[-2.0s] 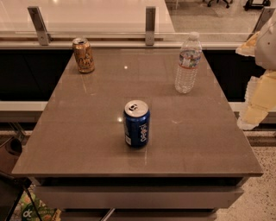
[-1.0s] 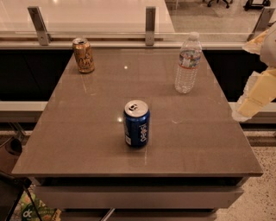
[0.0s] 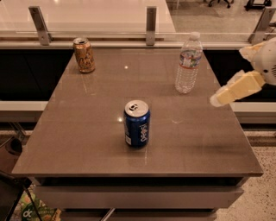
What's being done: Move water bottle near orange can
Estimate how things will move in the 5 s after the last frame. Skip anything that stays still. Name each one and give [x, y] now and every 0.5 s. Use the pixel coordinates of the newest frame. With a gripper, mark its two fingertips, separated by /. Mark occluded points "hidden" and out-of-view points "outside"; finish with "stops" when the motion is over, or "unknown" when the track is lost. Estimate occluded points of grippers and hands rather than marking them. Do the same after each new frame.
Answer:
clear plastic water bottle: [188, 63] [188, 63] [188, 63] [188, 63] [188, 63] [188, 63] [188, 63] [188, 63] [188, 62] [186, 59] [178, 51]
white gripper with yellow fingers: [213, 102]/[241, 51] [197, 97]/[228, 55] [186, 95]/[218, 60] [180, 92]/[211, 62] [176, 88]/[207, 60] [175, 85]/[206, 59] [176, 83]/[207, 59] [177, 80]/[202, 61] [178, 76]/[197, 63] [177, 71]/[192, 62] [169, 63]/[184, 53]

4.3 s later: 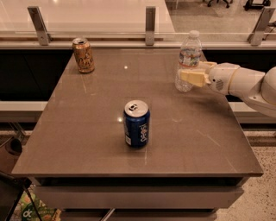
clear plastic water bottle: [188, 62] [181, 54] [173, 45] [161, 36] [146, 33] [131, 33] [119, 35] [110, 39] [104, 48] [103, 52] [103, 54]
white gripper with yellow fingers: [179, 74]/[194, 64] [172, 66]/[187, 56] [164, 58]/[180, 48] [153, 50]/[168, 39] [139, 47]/[153, 35] [126, 47]/[139, 34] [114, 49]/[127, 36] [105, 53]/[117, 40] [99, 61]/[110, 49] [98, 64]/[110, 52] [98, 65]/[110, 54]

